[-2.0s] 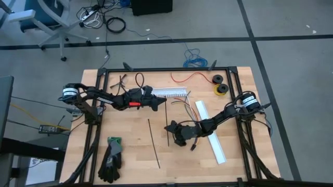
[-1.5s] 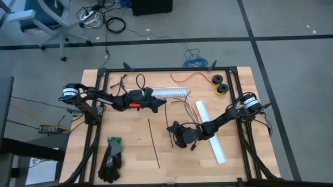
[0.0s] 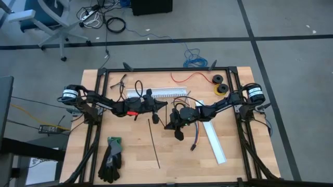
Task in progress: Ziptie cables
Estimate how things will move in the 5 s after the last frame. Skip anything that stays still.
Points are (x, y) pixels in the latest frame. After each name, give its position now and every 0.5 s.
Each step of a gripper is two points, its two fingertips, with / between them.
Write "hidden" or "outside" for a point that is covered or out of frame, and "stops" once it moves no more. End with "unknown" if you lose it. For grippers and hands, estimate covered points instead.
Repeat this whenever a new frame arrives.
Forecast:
robot's right gripper: (165, 130)/(165, 130) (162, 127)/(162, 127) (161, 126)/(161, 125) (160, 126)/(160, 124) (160, 126)/(159, 124) (160, 126)/(159, 124) (165, 128)/(165, 127) (169, 130)/(169, 129) (167, 118)/(166, 118) stops

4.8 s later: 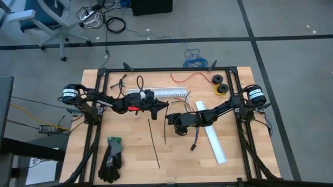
black zip tie: (165, 123) (167, 120) (168, 117) (167, 119) (163, 120) (164, 121) (166, 123) (166, 122) (168, 119) (169, 117) (169, 116)
robot's left gripper: (169, 104)/(169, 104) (171, 102)/(171, 102) (170, 100)/(170, 100) (169, 99)/(169, 99) (169, 100)/(169, 100) (169, 100)/(169, 100) (169, 99)/(169, 99) (169, 98)/(169, 98) (169, 97)/(169, 97) (170, 96)/(170, 96) (169, 93)/(169, 93)
robot's right gripper: (166, 117)/(165, 117) (167, 114)/(166, 115) (166, 108)/(166, 108) (166, 115)/(165, 115) (169, 114)/(167, 114) (168, 112)/(166, 112) (169, 108)/(168, 107) (170, 105)/(168, 104) (168, 106)/(167, 105) (167, 113)/(166, 113) (169, 125)/(169, 125)

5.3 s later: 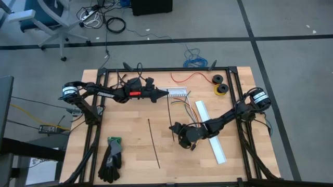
black zip tie: (169, 116) (169, 115) (170, 114) (170, 113) (169, 108) stops
robot's left gripper: (169, 93)/(169, 93) (169, 93)/(169, 93) (171, 100)/(171, 100) stops
robot's right gripper: (170, 129)/(169, 129) (170, 130)/(170, 130) (167, 122)/(167, 122) (168, 122)/(168, 122) (168, 113)/(168, 113) (168, 113)/(168, 113) (168, 114)/(168, 114) (168, 112)/(168, 112) (168, 114)/(168, 114) (168, 111)/(168, 111) (168, 110)/(168, 110)

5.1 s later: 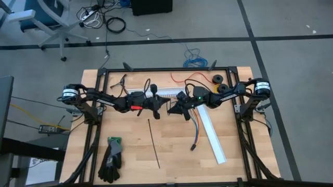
robot's left gripper: (170, 99)/(170, 99) (170, 98)/(170, 98) (171, 101)/(171, 101) (171, 100)/(171, 100) (170, 101)/(170, 101) (170, 103)/(170, 103) (170, 102)/(170, 102) (169, 102)/(169, 102) (164, 104)/(164, 104) stops
robot's right gripper: (168, 112)/(168, 112) (168, 113)/(168, 113) (168, 111)/(168, 111) (168, 111)/(168, 111) (168, 110)/(168, 110) (167, 106)/(167, 106) (168, 108)/(167, 106) (169, 112)/(168, 109) (169, 106)/(168, 103) (166, 105)/(165, 102) (165, 103)/(165, 101)

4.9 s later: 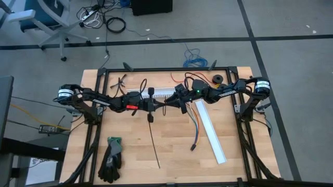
black zip tie: (164, 106) (165, 105) (164, 103) (160, 104) (145, 107) stops
robot's left gripper: (166, 105)/(166, 105) (166, 104)/(166, 104) (166, 104)/(166, 104) (163, 103)/(163, 103) (147, 105)/(147, 105) (144, 105)/(145, 107) (146, 102)/(146, 107) (147, 109)/(149, 112) (147, 115)/(150, 118) (149, 126)/(152, 128) (152, 125)/(155, 126)
robot's right gripper: (165, 103)/(165, 101) (165, 99)/(165, 99) (165, 92)/(165, 92) (167, 102)/(166, 100) (169, 106)/(168, 103) (169, 107)/(168, 103) (169, 107)/(168, 103) (171, 110)/(170, 106) (171, 116)/(171, 112) (182, 123)/(182, 119) (192, 125)/(192, 121)

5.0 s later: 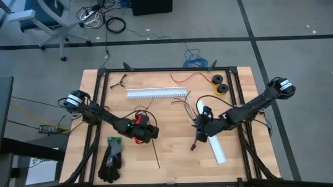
black zip tie: (153, 144) (153, 144) (147, 143) (141, 141) (137, 137) (137, 137) (137, 137) (138, 136) (139, 133) (151, 122) (156, 115)
robot's left gripper: (152, 125)/(155, 126) (148, 120)/(152, 121) (148, 121)/(150, 122) (154, 118)/(154, 118) (159, 116)/(159, 116) (153, 115)/(156, 117) (151, 115)/(154, 117) (153, 119)/(153, 119) (165, 116)/(165, 116) (177, 109)/(177, 109) (171, 96)/(171, 96)
robot's right gripper: (192, 125)/(192, 121) (192, 125)/(193, 120) (192, 126)/(193, 121) (191, 126)/(192, 122) (191, 126)/(192, 122) (190, 127)/(191, 123) (190, 128)/(191, 124) (190, 129)/(191, 124) (190, 127)/(191, 123) (191, 126)/(191, 123) (185, 113)/(185, 110)

